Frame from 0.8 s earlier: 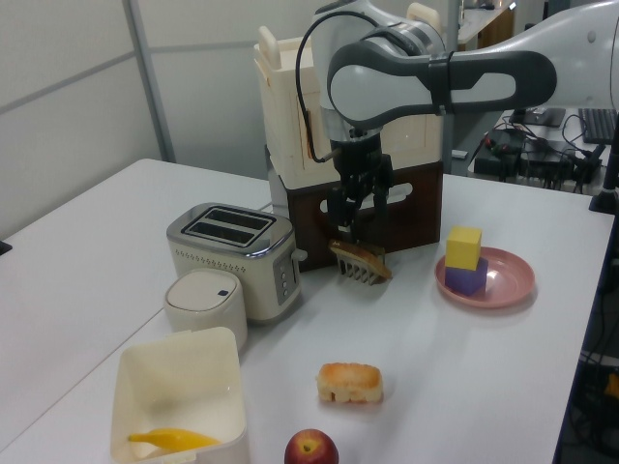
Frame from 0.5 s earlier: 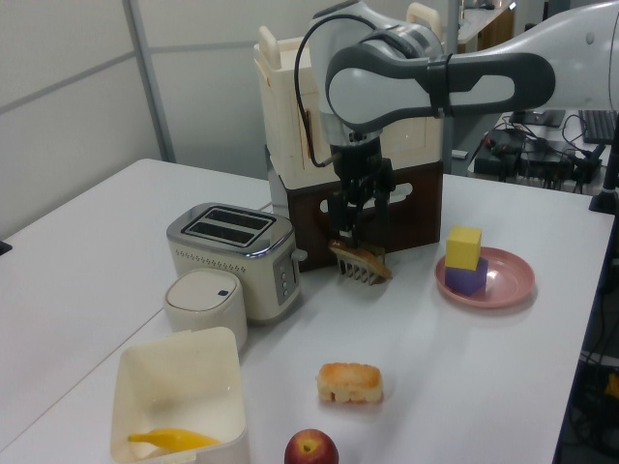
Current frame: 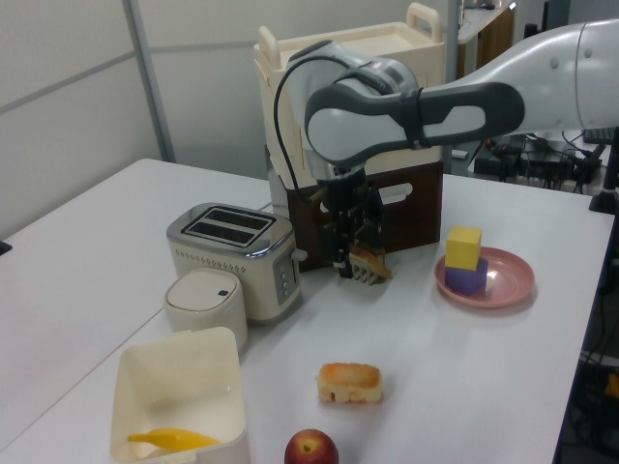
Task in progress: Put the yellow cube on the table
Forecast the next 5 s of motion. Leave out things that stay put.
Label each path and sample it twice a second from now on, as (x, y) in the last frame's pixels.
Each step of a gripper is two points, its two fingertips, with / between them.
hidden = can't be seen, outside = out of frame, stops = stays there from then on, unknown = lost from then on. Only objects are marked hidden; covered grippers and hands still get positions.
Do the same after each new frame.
yellow cube: (463, 247) (463, 247) (463, 247) (464, 247) (466, 247) (467, 251) (452, 255) (405, 295) (376, 323) (369, 326) (368, 324)
gripper: (374, 248)/(347, 276) (403, 217)/(378, 241) (461, 191)/(445, 212) (464, 215)/(451, 239) (467, 222)/(454, 246) (471, 232)/(459, 256) (459, 250)/(452, 264) (409, 288)/(400, 306) (375, 317)/(363, 337) (369, 294)/(346, 326) (363, 244)/(336, 271)

